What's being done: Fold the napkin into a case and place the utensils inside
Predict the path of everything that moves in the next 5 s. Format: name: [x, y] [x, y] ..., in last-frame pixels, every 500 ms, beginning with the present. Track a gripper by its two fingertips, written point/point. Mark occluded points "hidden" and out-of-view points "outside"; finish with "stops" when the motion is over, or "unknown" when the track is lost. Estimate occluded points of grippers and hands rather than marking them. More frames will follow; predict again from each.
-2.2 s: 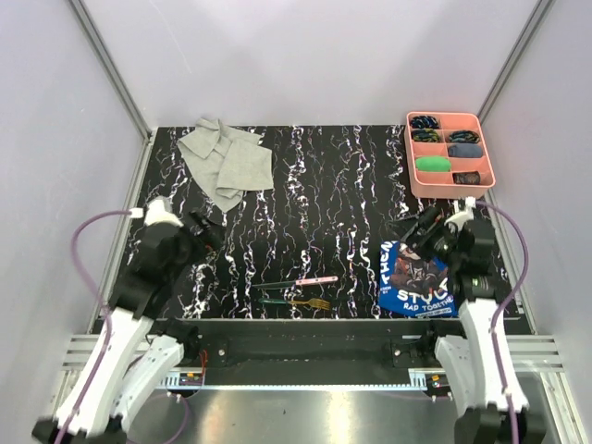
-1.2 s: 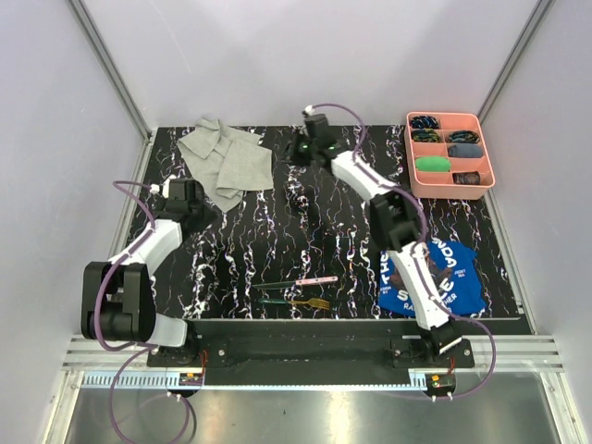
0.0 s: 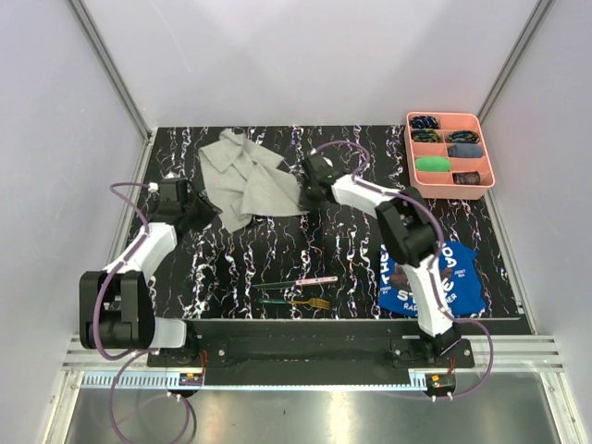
grey cloth napkin: [248, 179] [267, 190] [273, 193] [273, 194] [272, 196] [272, 199] [274, 204] stops
robot's left gripper: [213, 218]/[220, 211] [231, 246]/[244, 238] [237, 247]/[247, 241] [241, 244]/[241, 244] [227, 252]/[227, 252] [217, 250]/[217, 250] [202, 259]/[219, 249] [208, 264]/[222, 255] [215, 252]/[215, 252] [203, 247]/[211, 242] [204, 258]/[215, 251]
robot's right gripper: [303, 209]/[303, 209] [327, 209]/[355, 212] [339, 216]/[366, 220] [339, 219]/[365, 222] [327, 226]/[347, 230] [334, 227]/[334, 227] [342, 235]/[342, 235] stops

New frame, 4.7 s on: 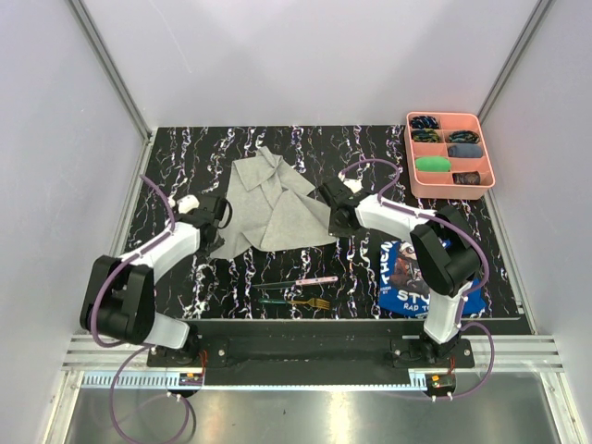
grey cloth napkin: [274, 205] [274, 205] [274, 205] [259, 192] [238, 210] [248, 210] [262, 203] [262, 200] stops
robot's left gripper: [203, 252]/[211, 247] [208, 256]/[217, 250] [211, 244]/[211, 244] [165, 161]/[165, 161] [85, 136]/[85, 136] [148, 119]/[148, 119] [161, 164]/[176, 154] [172, 152]/[181, 144] [201, 195]/[208, 186] [194, 248]/[215, 226] [191, 273]/[215, 250]
robot's right gripper: [340, 235]/[340, 235] [340, 235]/[340, 235] [340, 235]/[340, 235] [344, 151]/[344, 151] [365, 112]/[365, 112] [321, 95]/[321, 95] [310, 120]/[333, 122] [316, 140]/[332, 143] [314, 194]/[331, 197] [352, 223]/[362, 225] [355, 233]/[364, 235]

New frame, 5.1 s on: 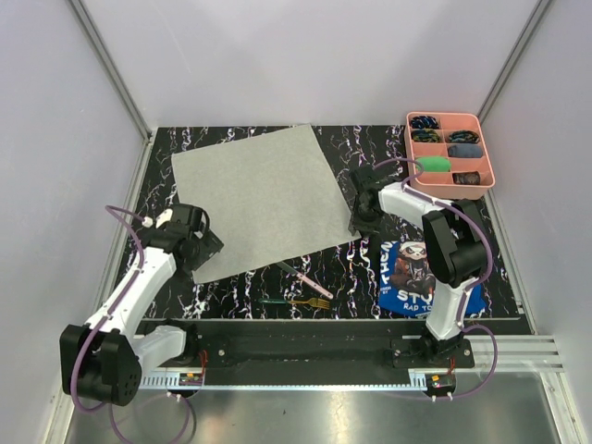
grey cloth napkin: [260, 199] [260, 199] [260, 199] [260, 199] [260, 198] [253, 183] [240, 184] [252, 191] [255, 169] stops
robot's left gripper: [191, 273]/[215, 251] [194, 278]/[207, 264] [191, 286]/[201, 274] [192, 289]/[200, 279] [192, 273]/[192, 273] [155, 196]/[155, 196] [94, 122]/[94, 122] [150, 119]/[150, 119] [165, 123]/[165, 123] [182, 180]/[182, 180] [178, 196]/[178, 196]
robot's right gripper: [355, 234]/[364, 236] [359, 234]/[359, 234] [359, 234]/[359, 234] [359, 234]/[359, 234] [357, 235]/[357, 235] [350, 175]/[350, 175] [372, 93]/[372, 93] [335, 101]/[335, 101] [325, 104]/[325, 104] [327, 159]/[327, 159] [334, 162]/[334, 162]

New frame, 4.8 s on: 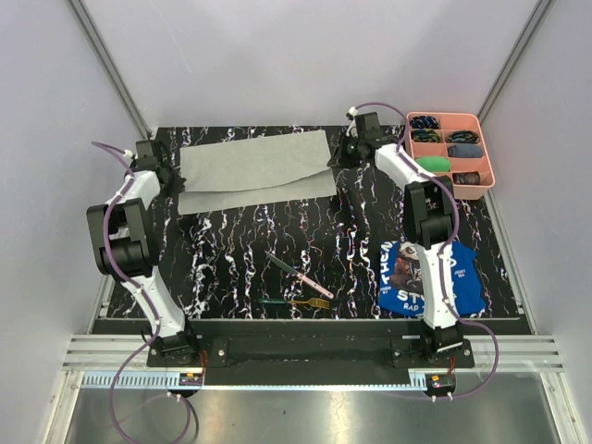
grey cloth napkin: [256, 172] [256, 174] [256, 175] [256, 176] [258, 177] [258, 179] [259, 181] stops
robot's left gripper: [181, 190]/[181, 190] [177, 198]/[177, 198] [178, 202]/[178, 202] [180, 204]/[180, 204] [180, 205]/[180, 205] [180, 205]/[180, 205] [181, 207]/[181, 207] [180, 210]/[180, 210] [176, 204]/[176, 204] [178, 212]/[178, 212] [180, 221]/[180, 221]
robot's right gripper: [331, 165]/[331, 165] [333, 169]/[333, 169] [333, 180]/[333, 180] [335, 187]/[335, 187] [336, 192]/[336, 192] [338, 195]/[338, 195] [338, 200]/[338, 200] [338, 199]/[338, 199] [336, 182]/[336, 182] [339, 193]/[339, 193] [339, 201]/[339, 201]

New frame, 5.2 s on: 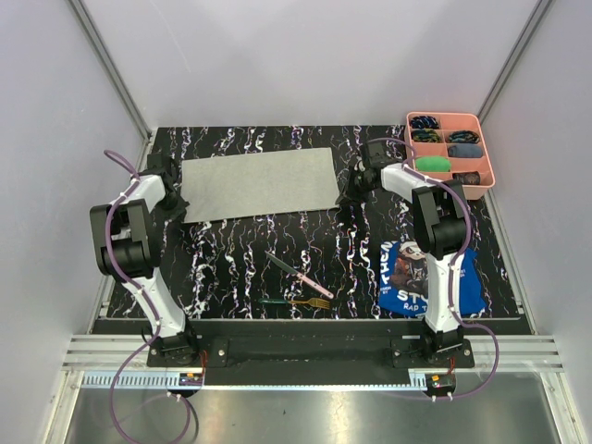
grey cloth napkin: [260, 185] [258, 185] [257, 185] [257, 187] [273, 212] [274, 214] [274, 213] [270, 210] stops
robot's left gripper: [180, 221]/[180, 221] [174, 223]/[180, 219] [178, 196]/[187, 189] [188, 216]/[198, 208] [188, 230]/[200, 220] [207, 194]/[207, 194] [204, 193]/[204, 192] [201, 186]/[201, 185] [197, 180]/[198, 178] [194, 180]/[197, 175] [233, 190]/[239, 186]
robot's right gripper: [339, 204]/[339, 204] [336, 202]/[342, 204] [325, 186]/[340, 189] [321, 196]/[328, 198] [334, 222]/[348, 225] [327, 180]/[331, 181] [331, 183]/[333, 183] [337, 180]/[338, 181] [335, 177]/[336, 177] [336, 171]/[346, 175] [346, 195]/[363, 197]

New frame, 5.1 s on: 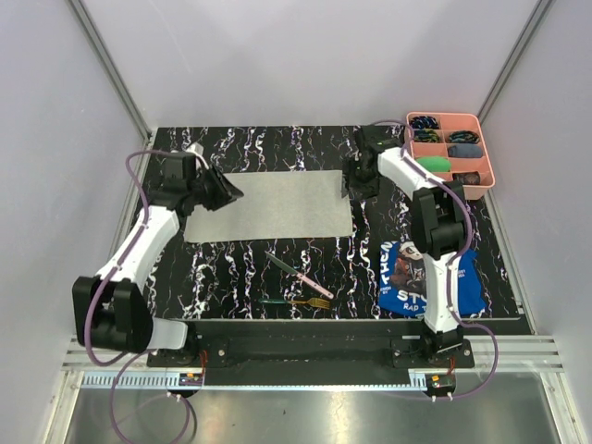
grey cloth napkin: [269, 206] [269, 206] [273, 206] [285, 206] [304, 206] [288, 206] [280, 205] [275, 206] [272, 207] stops
robot's left gripper: [235, 197]/[241, 193] [230, 216]/[237, 213] [230, 223]/[237, 220] [240, 219]/[241, 219] [243, 213]/[243, 213] [246, 217]/[246, 217] [246, 219]/[246, 219] [235, 220]/[235, 220] stops
robot's right gripper: [344, 197]/[362, 198] [340, 204]/[353, 204] [346, 204]/[348, 204] [366, 208]/[366, 208] [378, 200]/[378, 200] [315, 180]/[315, 180] [279, 196]/[279, 196] [260, 192]/[260, 192] [246, 198]/[246, 198] [241, 203]/[241, 203] [240, 205]/[240, 205]

